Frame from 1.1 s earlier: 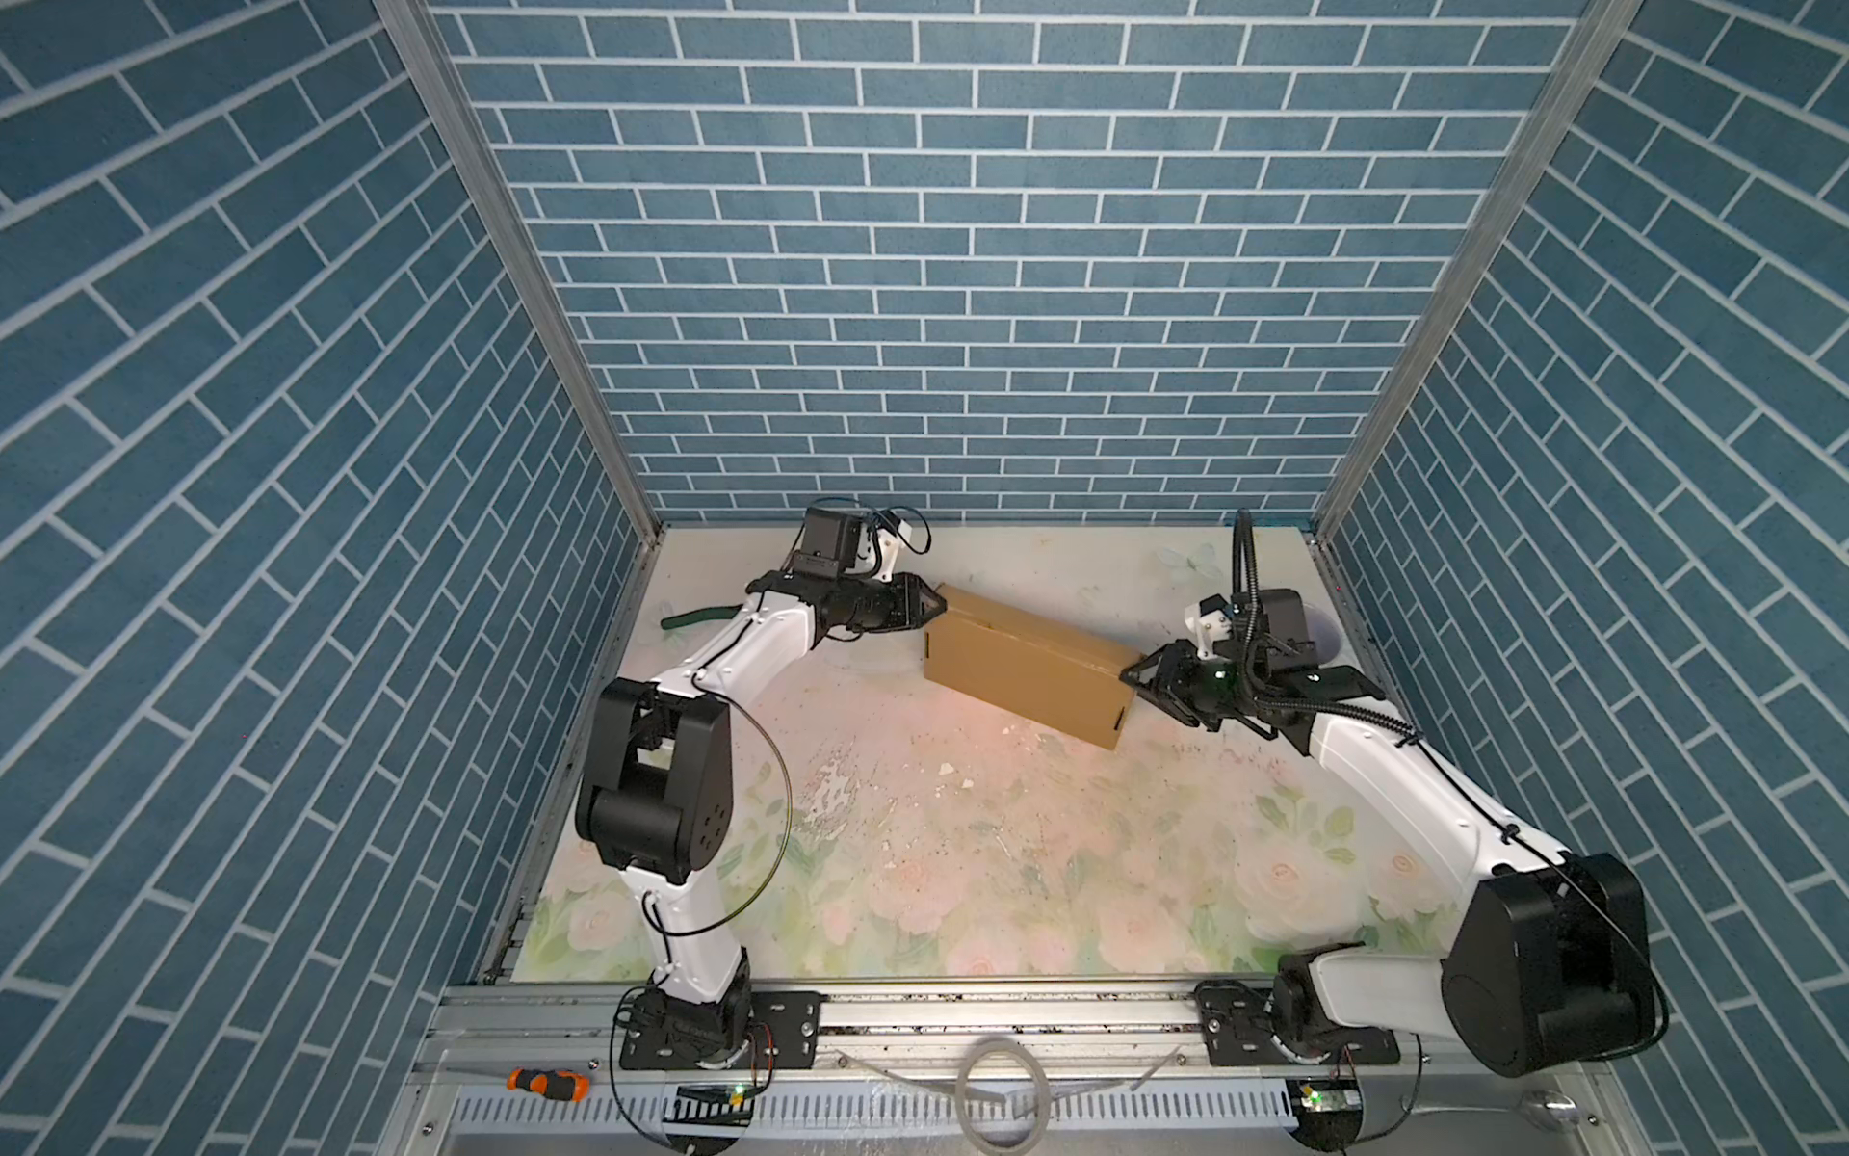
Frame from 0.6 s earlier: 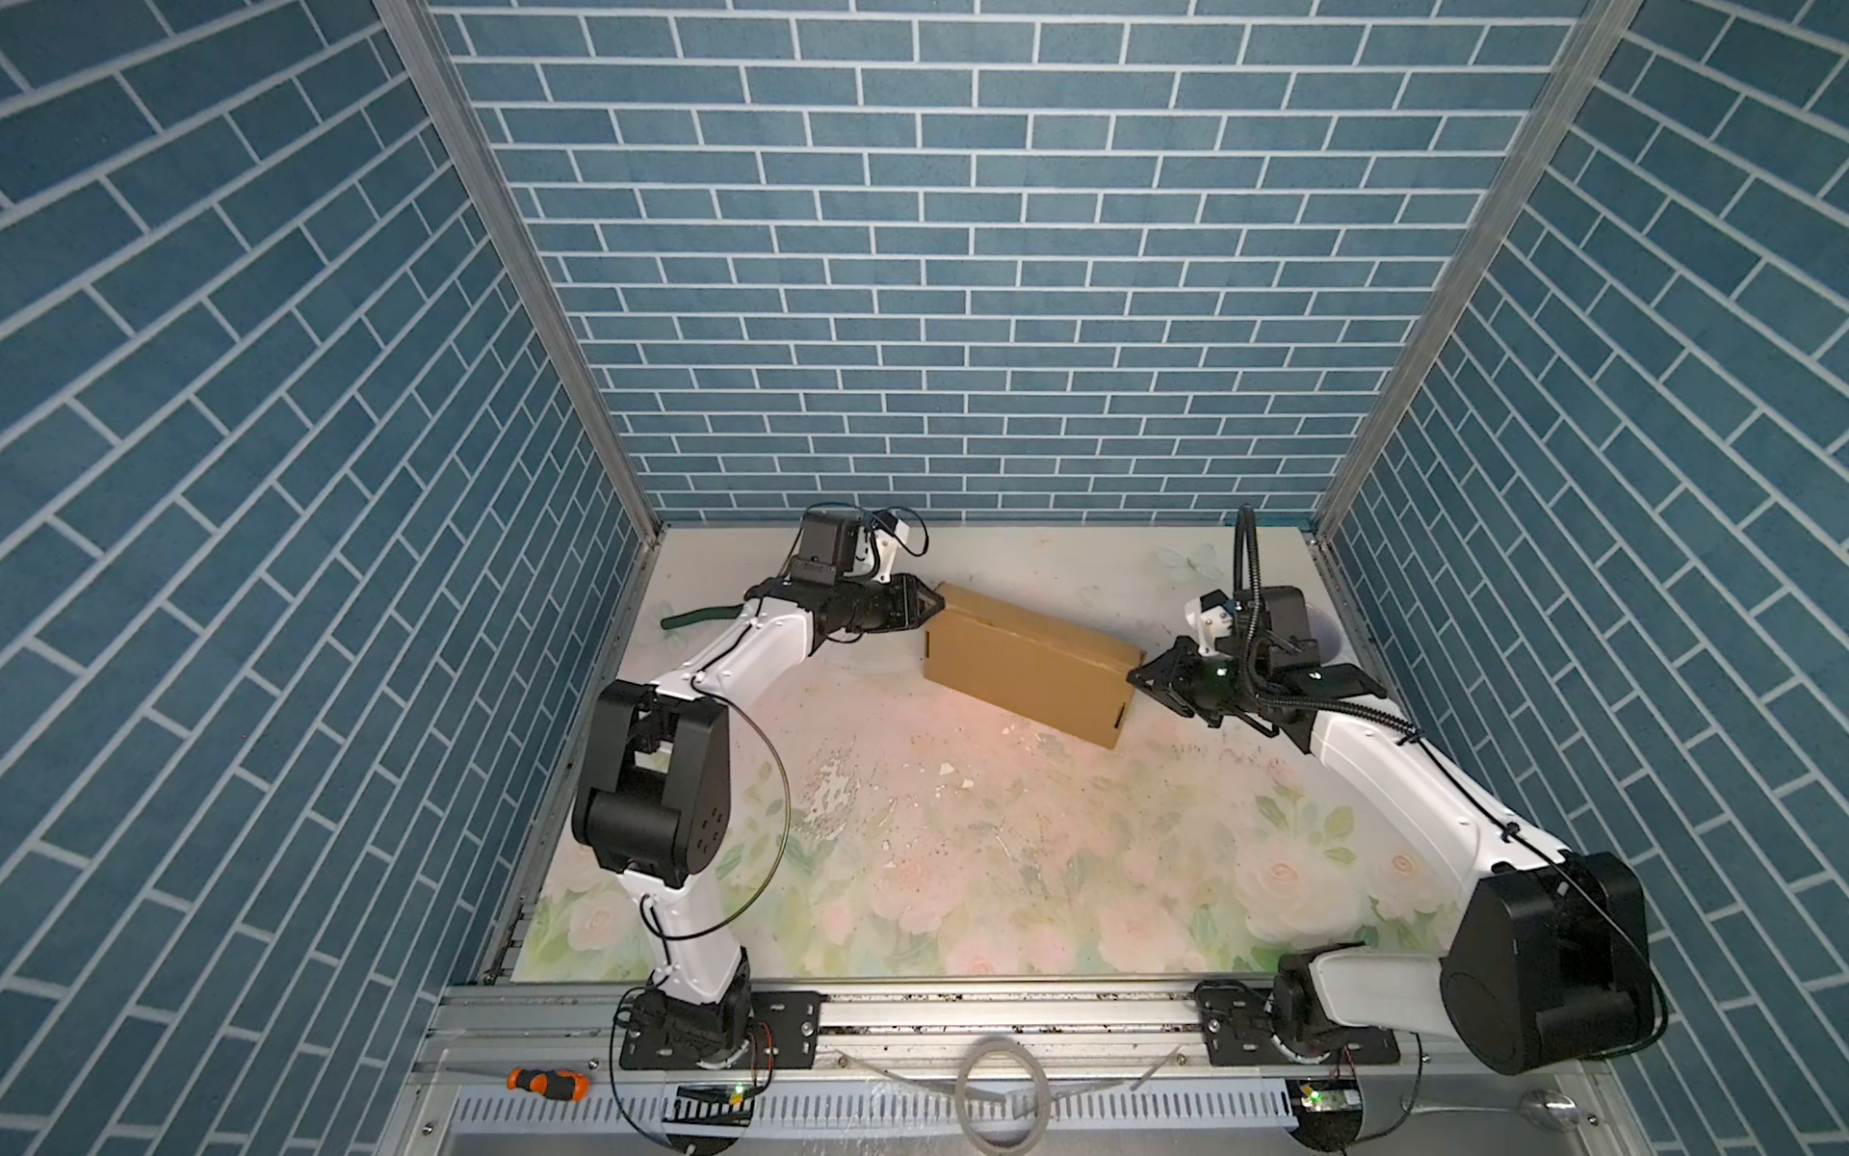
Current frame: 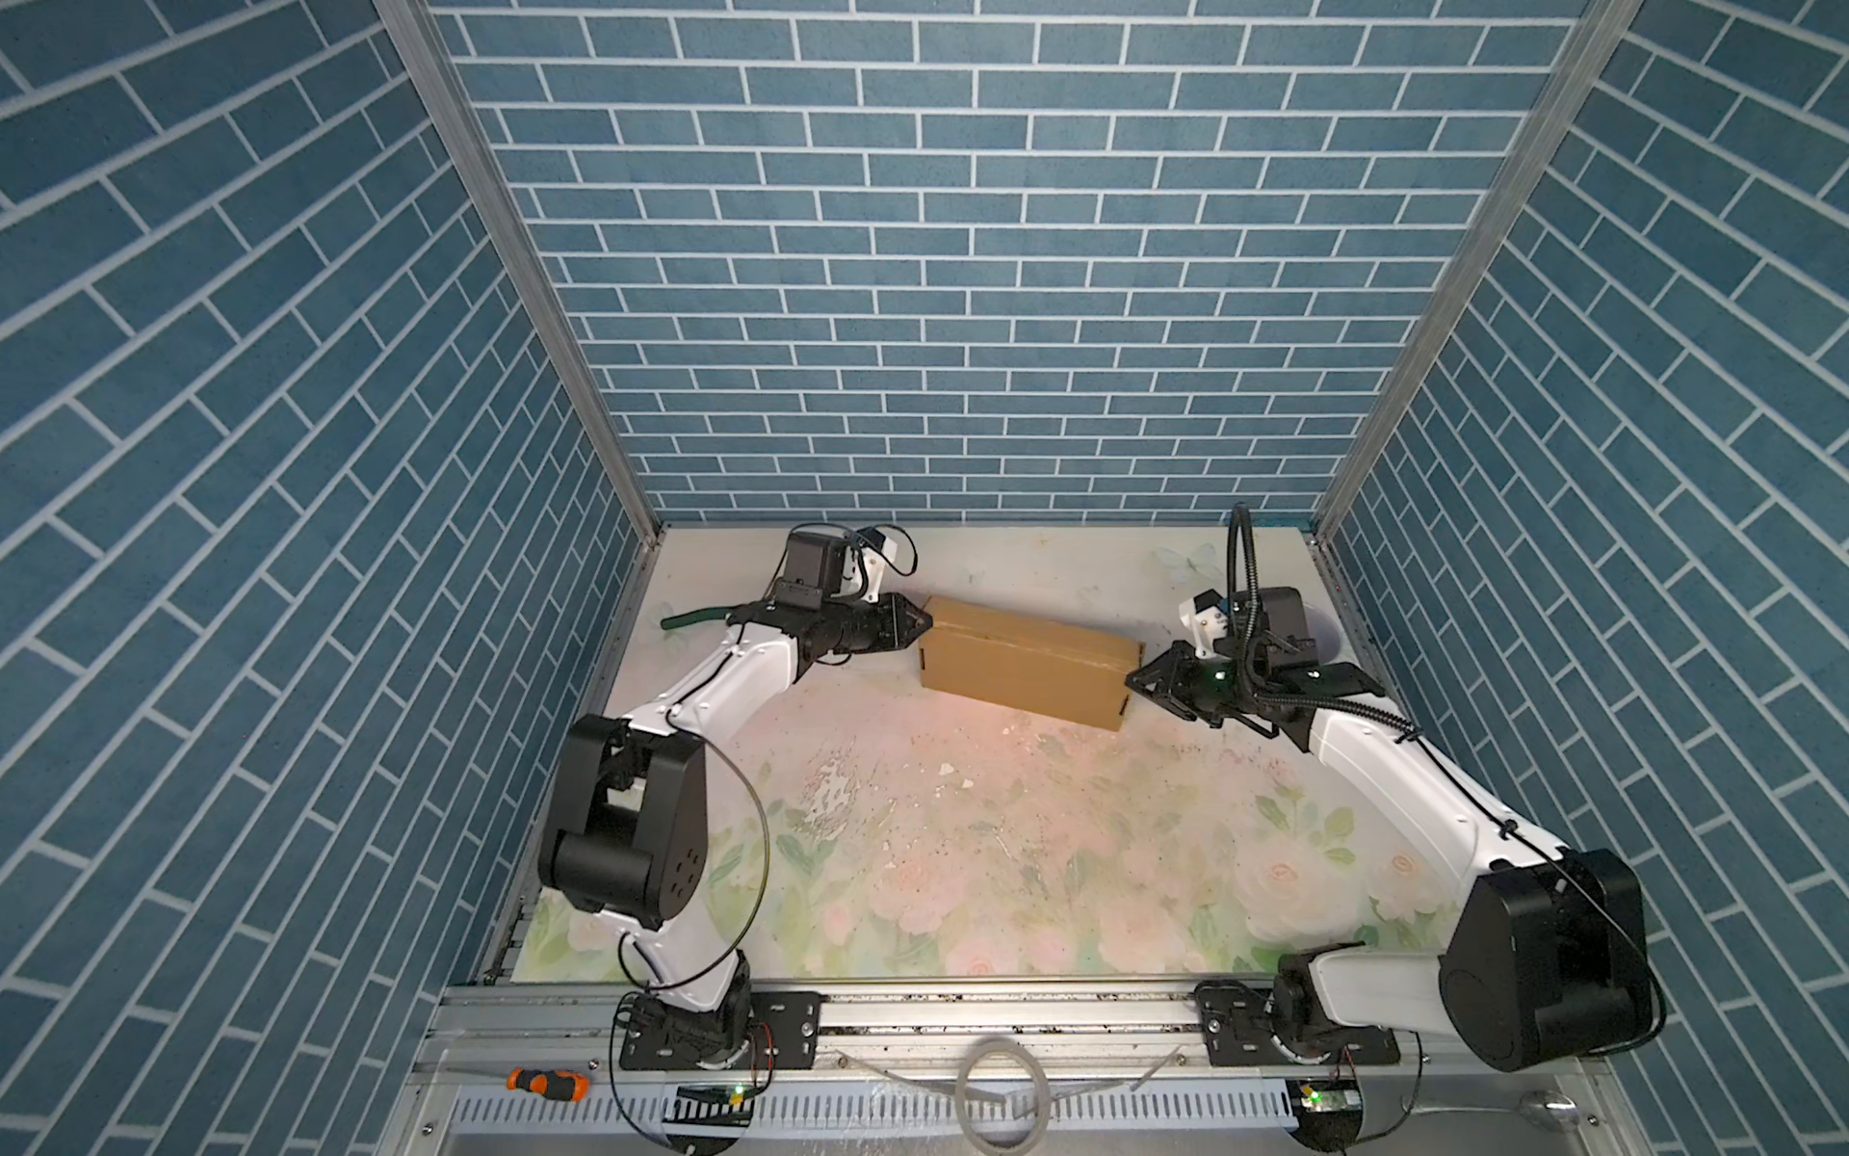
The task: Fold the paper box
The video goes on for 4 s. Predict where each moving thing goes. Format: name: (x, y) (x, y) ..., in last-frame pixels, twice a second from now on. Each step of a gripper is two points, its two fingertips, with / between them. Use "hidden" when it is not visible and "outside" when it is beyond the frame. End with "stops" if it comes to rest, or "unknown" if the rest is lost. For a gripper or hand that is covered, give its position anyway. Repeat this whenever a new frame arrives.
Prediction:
brown cardboard box: (1029, 662) (1014, 705) (1011, 717) (992, 705) stops
robot's left gripper: (919, 625)/(931, 624) (898, 709)/(921, 704) (876, 700)/(917, 694) (872, 683)/(916, 680) (802, 682)/(863, 692) (664, 735)/(739, 719) (692, 691)/(766, 680) (698, 689)/(770, 680) (729, 673)/(799, 677)
robot's right gripper: (1126, 681)/(1133, 685) (1121, 723)/(1137, 733) (1120, 724)/(1152, 742) (1079, 710)/(1110, 725) (1116, 667)/(1160, 670) (1254, 675)/(1311, 684) stops

